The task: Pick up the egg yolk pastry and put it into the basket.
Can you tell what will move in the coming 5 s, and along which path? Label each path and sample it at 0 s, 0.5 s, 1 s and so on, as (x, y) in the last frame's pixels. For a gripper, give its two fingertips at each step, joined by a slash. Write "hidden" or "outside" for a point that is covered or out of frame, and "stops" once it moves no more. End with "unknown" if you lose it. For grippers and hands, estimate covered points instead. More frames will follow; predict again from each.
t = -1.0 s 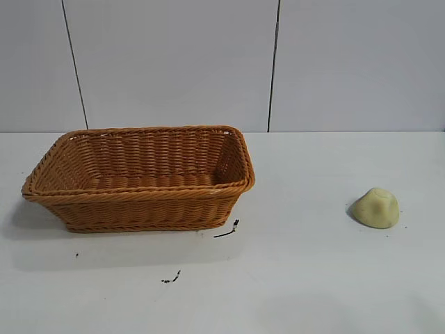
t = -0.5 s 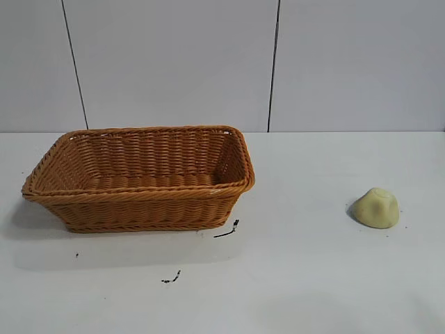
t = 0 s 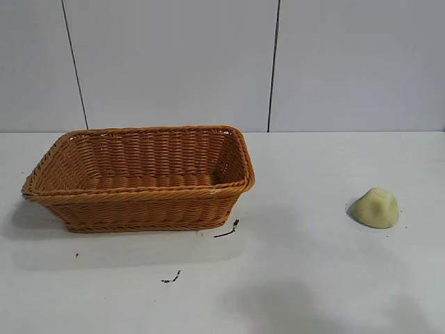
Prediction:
pale yellow egg yolk pastry: (375, 208) (375, 208) (375, 208) (375, 208) (375, 208) (376, 202) (378, 165) (369, 77) (265, 62) (177, 109) (169, 160)
black robot gripper: outside (432, 142)/(444, 138) (355, 159)/(422, 155) (346, 198)/(410, 193) (349, 209)/(403, 204) (368, 204)/(393, 200) (373, 169)/(396, 159) (364, 81)/(388, 69) (261, 65)/(283, 52) (174, 115)/(192, 103) (164, 162)/(182, 155)

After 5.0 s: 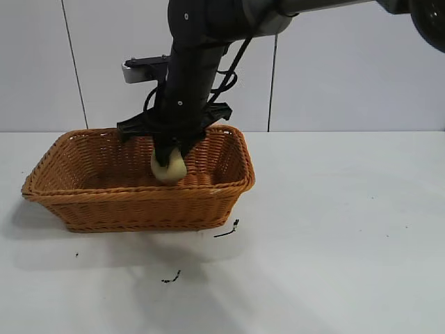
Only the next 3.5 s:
pale yellow egg yolk pastry: (168, 164) (166, 174) stops
black robot gripper: (163, 166)/(181, 159) (134, 103)/(194, 93) (263, 79)/(316, 77) (334, 79)/(390, 79) (365, 52)/(432, 51) outside outside outside

